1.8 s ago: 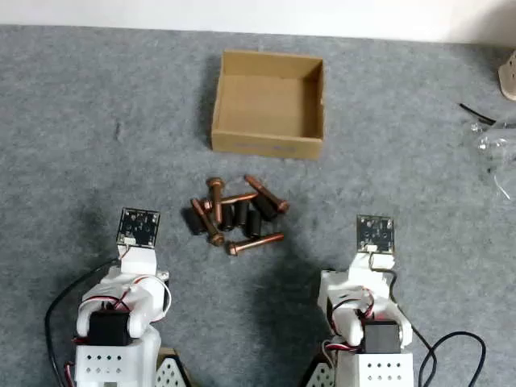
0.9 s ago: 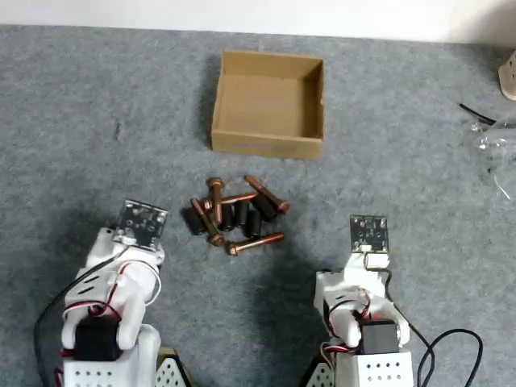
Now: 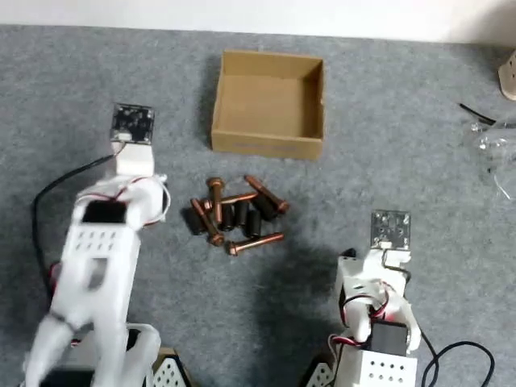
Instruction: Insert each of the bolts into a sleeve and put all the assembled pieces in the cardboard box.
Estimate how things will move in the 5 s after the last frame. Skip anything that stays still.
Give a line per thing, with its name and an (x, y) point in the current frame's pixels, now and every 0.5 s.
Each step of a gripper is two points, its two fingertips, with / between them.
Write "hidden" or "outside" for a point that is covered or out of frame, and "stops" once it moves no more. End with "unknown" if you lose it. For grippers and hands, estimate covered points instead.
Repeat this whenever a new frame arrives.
left gripper: (139, 185)/(157, 186) (135, 208)/(158, 209) stops
right gripper: (347, 251)/(354, 251) (364, 260)/(371, 260) (330, 247)/(346, 246) (287, 222)/(310, 219) (237, 207)/(263, 201) (217, 220)/(244, 216) (231, 213)/(257, 213) (240, 219)/(265, 219) (245, 218)/(268, 219) (251, 207)/(270, 209) (257, 196)/(273, 198)

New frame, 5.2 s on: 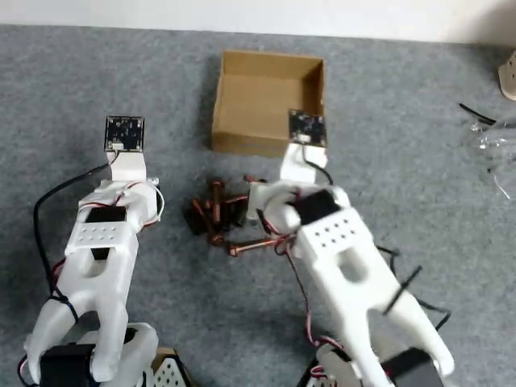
copper bolt: (217, 201) (217, 201) (217, 201) (217, 201) (217, 201) (216, 200) (213, 203) (214, 204) (205, 200) (181, 186) (148, 193)
left gripper: (135, 206)/(158, 207) (155, 195)/(177, 193) (173, 179)/(195, 176) (186, 160)/(209, 155) (202, 180)/(225, 176) (203, 188)/(226, 183) (204, 194)/(225, 190) (207, 199)/(223, 195) (200, 192)/(211, 192) (175, 180)/(187, 179) (142, 186)/(154, 186)
right gripper: (259, 192)/(274, 194) (265, 184)/(281, 186) (271, 176)/(288, 179) (276, 171)/(294, 174) (276, 168)/(293, 171) stops

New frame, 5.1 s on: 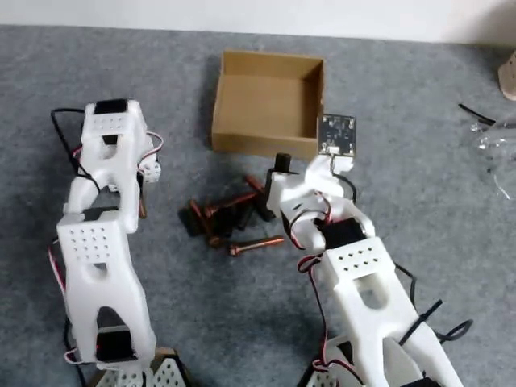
copper bolt: (141, 196) (142, 195) (142, 196) hidden hidden hidden hidden (138, 212) hidden (146, 182) (158, 192)
left gripper: (135, 189)/(148, 188) (136, 187)/(148, 187) (135, 188)/(148, 187) (129, 186)/(146, 185) (128, 191)/(149, 191) (127, 197)/(152, 197) (128, 203)/(154, 203) (128, 210)/(156, 209) (126, 165)/(150, 165) (139, 177)/(157, 177) (153, 179)/(175, 182)

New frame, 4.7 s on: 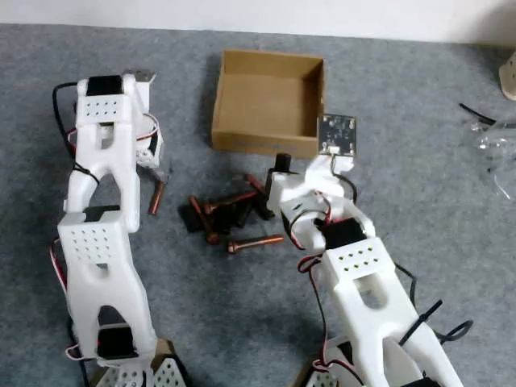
copper bolt: (158, 192) (158, 192) (159, 192) (167, 192) (169, 193) (165, 197) (161, 201) (156, 205) (154, 203) hidden (131, 127)
left gripper: (148, 175)/(170, 177) (156, 181)/(178, 185) (158, 185)/(182, 189) (163, 185)/(179, 189) (164, 186)/(177, 189) (161, 189)/(173, 192) (156, 194)/(168, 196) (151, 198)/(163, 199) (144, 194)/(157, 195) (138, 189)/(151, 191) (128, 147)/(142, 149)

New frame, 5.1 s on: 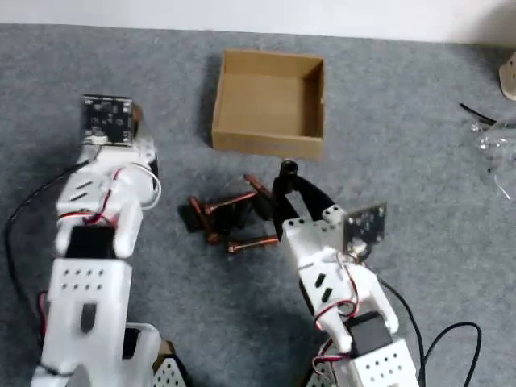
black cylindrical sleeve: (288, 173) (266, 185) (256, 194) (244, 202) (235, 208) (236, 219) (236, 219) (235, 219) hidden hidden hidden
copper bolt: (131, 127) (115, 107) (107, 169) (172, 182) (225, 193) (227, 189) (214, 182) (213, 185) (221, 196) (229, 204) (239, 205)
left gripper: (123, 127)/(138, 129) (107, 106)/(130, 100) (101, 169)/(124, 162) (165, 180)/(188, 178) (217, 189)/(240, 191) (218, 185)/(241, 187) (206, 181)/(230, 179) (206, 185)/(228, 183) (214, 196)/(234, 194) (215, 205)/(236, 204) (192, 208)/(214, 207)
right gripper: (278, 180)/(296, 177) (257, 193)/(274, 188) (248, 206)/(264, 198) (237, 212)/(252, 202) (228, 217)/(244, 206) (230, 225)/(244, 215) (230, 225)/(244, 215) (229, 226)/(243, 216) (229, 228)/(243, 218) (230, 228)/(246, 218) (237, 223)/(252, 214)

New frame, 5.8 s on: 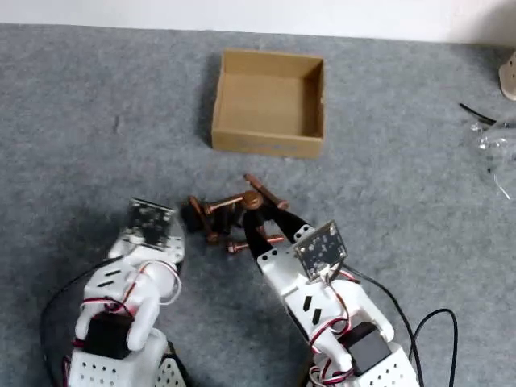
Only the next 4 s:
black cylindrical sleeve: (253, 209) (284, 205) (315, 202) (319, 195) (311, 137) hidden hidden hidden (310, 123)
copper bolt: (255, 206) (286, 203) (316, 199) (321, 194) (311, 135) hidden hidden hidden (312, 122)
left gripper: (154, 214)/(179, 211) (143, 210)/(165, 209) (131, 206)/(150, 206) (129, 206)/(148, 206) (129, 206)/(148, 206) (130, 204)/(146, 204) (132, 203)/(144, 201) stops
right gripper: (247, 215)/(263, 207) (277, 209)/(293, 204) (307, 203)/(324, 201) (311, 196)/(328, 193) (303, 138)/(319, 134) (299, 123)/(316, 119) (296, 122)/(315, 118) (294, 120)/(315, 117) (301, 103)/(326, 100)

